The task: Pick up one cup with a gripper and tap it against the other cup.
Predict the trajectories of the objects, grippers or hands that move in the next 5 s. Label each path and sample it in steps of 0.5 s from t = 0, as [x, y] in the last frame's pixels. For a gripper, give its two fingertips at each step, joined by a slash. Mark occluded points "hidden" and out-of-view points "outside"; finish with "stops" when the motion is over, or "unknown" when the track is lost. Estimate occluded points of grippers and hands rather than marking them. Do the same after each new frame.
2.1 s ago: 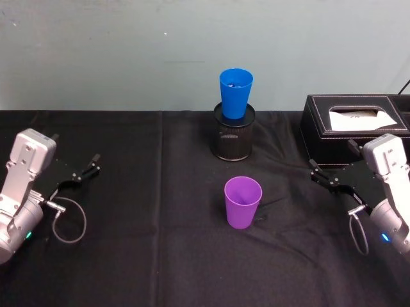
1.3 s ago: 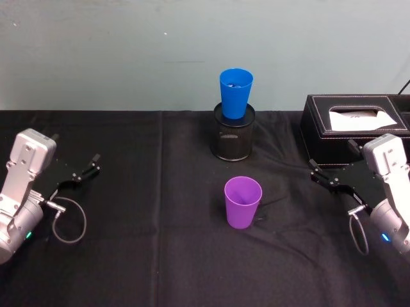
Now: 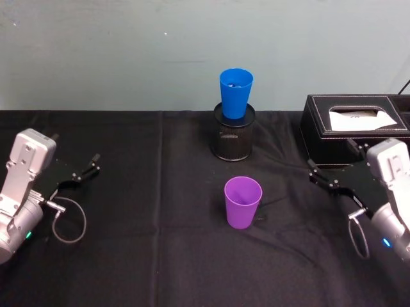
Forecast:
purple plastic cup: [242, 202] [242, 202] [242, 202] [242, 202] [242, 202] [242, 202] [242, 202] [242, 201] [245, 189] [250, 163] [252, 146]
robot's right gripper: [311, 163]/[348, 143] [300, 211]/[337, 187] [258, 225]/[291, 200] [239, 214]/[270, 190] [229, 208]/[258, 185] [222, 204]/[252, 181] [220, 203]/[249, 179] [222, 200]/[246, 181] [225, 190]/[247, 172] [231, 155]/[255, 139] [231, 138]/[255, 121]

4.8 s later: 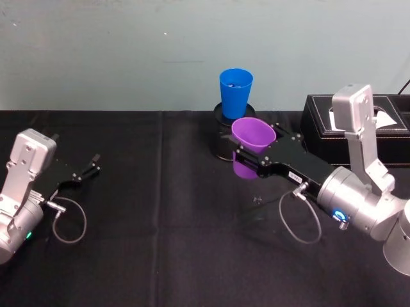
purple plastic cup: [252, 147] [252, 143] [252, 143] [252, 143] [252, 143] [252, 143] [252, 143] [252, 143] [252, 143] [254, 135] [251, 125]
robot's right gripper: [231, 141]/[255, 125] [231, 137]/[256, 120] [232, 137]/[256, 120] [232, 137]/[256, 120] [232, 137]/[256, 120] [232, 137]/[256, 120] [232, 137]/[256, 120] [232, 137]/[256, 120] [232, 137]/[256, 120] [236, 131]/[259, 116] [234, 111]/[256, 100]

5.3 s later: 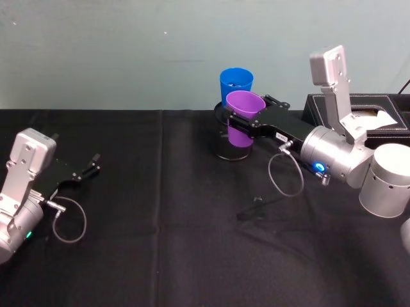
purple plastic cup: [244, 118] [243, 110] [241, 103] [241, 96] [241, 94] stops
robot's right gripper: [225, 111]/[247, 98] [223, 104]/[245, 92] [224, 96]/[245, 84] [223, 88]/[245, 77] stops

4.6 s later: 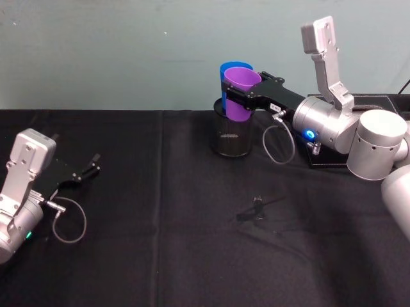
purple plastic cup: [241, 93] [241, 93] [240, 96] [239, 102] [238, 107] [240, 141] [242, 178] [239, 187] [238, 193] [239, 196] [240, 197]
robot's right gripper: [224, 85]/[245, 74] [224, 85]/[245, 74] [224, 85]/[245, 74] [224, 85]/[245, 74] [222, 96]/[243, 84] [220, 137]/[241, 120] [224, 175]/[245, 156] [221, 186]/[242, 168] [220, 191]/[241, 173] [221, 195]/[242, 177] [218, 198]/[246, 174]

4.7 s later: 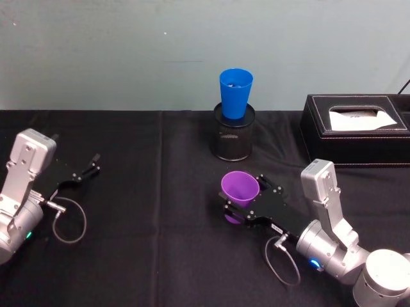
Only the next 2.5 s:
robot's right gripper: [221, 195]/[243, 176] [219, 193]/[248, 168] [250, 165]/[284, 145] [277, 175]/[314, 164] stops

